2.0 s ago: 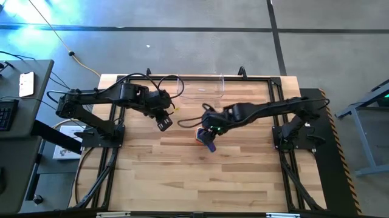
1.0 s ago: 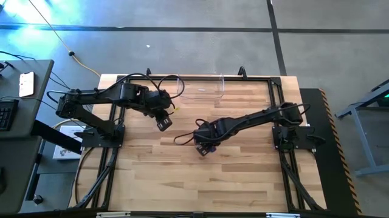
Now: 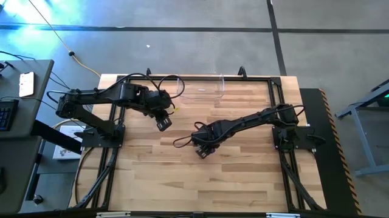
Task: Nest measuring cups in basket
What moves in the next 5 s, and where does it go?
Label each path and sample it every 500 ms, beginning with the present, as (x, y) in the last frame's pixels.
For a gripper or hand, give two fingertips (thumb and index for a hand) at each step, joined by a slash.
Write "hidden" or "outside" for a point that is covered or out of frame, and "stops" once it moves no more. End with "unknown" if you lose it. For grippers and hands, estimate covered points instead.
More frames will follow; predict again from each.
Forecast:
stack of colorful measuring cups: hidden hidden hidden hidden hidden (204, 136) (203, 134) (202, 133) (200, 131) (198, 113) (199, 85)
robot's left gripper: (165, 112)/(168, 116) (165, 112)/(168, 116) (165, 112)/(168, 116) (165, 112)/(168, 116) (165, 112)/(168, 116) (165, 112)/(168, 116) (166, 112)/(168, 116) (164, 110)/(166, 114) (161, 104)/(162, 108) (159, 97)/(161, 101) (160, 92)/(163, 95)
robot's right gripper: (207, 149)/(214, 143) (207, 148)/(213, 142) (206, 149)/(213, 143) (206, 148)/(213, 142) (207, 149)/(213, 144) (208, 147)/(211, 144) (209, 144)/(213, 141) (209, 143)/(212, 140) (204, 142)/(208, 139) (202, 129)/(206, 126) (206, 97)/(209, 94)

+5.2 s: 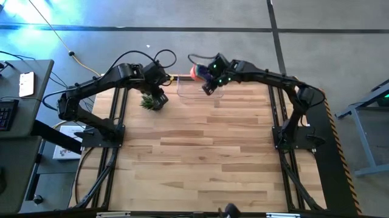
stack of colorful measuring cups: (200, 73) (198, 62) (197, 74) (198, 87) (199, 89) stops
hand on the right: outside (380, 150)/(376, 145) (381, 91)/(376, 86) (363, 33)/(358, 29) outside outside outside outside outside outside outside
robot's left gripper: (159, 90)/(162, 94) (157, 87)/(160, 90) (156, 86)/(159, 89) (156, 86)/(159, 89) (156, 86)/(159, 89) (156, 86)/(159, 89) (156, 86)/(159, 89) (157, 87)/(160, 90) (161, 92)/(163, 95) (158, 103)/(160, 106) (153, 106)/(154, 110)
robot's right gripper: (207, 87)/(210, 84) (205, 72)/(208, 69) (207, 85)/(209, 82) (206, 95)/(208, 91) (207, 96)/(209, 93) (207, 97)/(209, 93) (207, 97)/(209, 92) (207, 93)/(210, 88) (206, 90)/(209, 86) (194, 96)/(196, 90) (185, 99)/(187, 93)

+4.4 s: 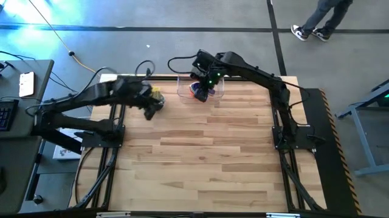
robot's left gripper: (160, 102)/(162, 105) (154, 105)/(155, 109) (152, 109)/(152, 112) (153, 112)/(154, 115) stops
robot's right gripper: (197, 96)/(200, 91) (188, 97)/(190, 91) (189, 102)/(190, 95) (231, 85)/(232, 77) (257, 98)/(259, 91) (253, 118)/(252, 113) (246, 124)/(245, 120) (243, 124)/(243, 119) stops

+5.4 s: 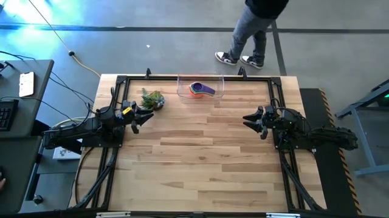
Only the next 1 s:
hand on the left: (0, 184)/(4, 179) (0, 180)/(4, 171) (0, 180)/(3, 172)

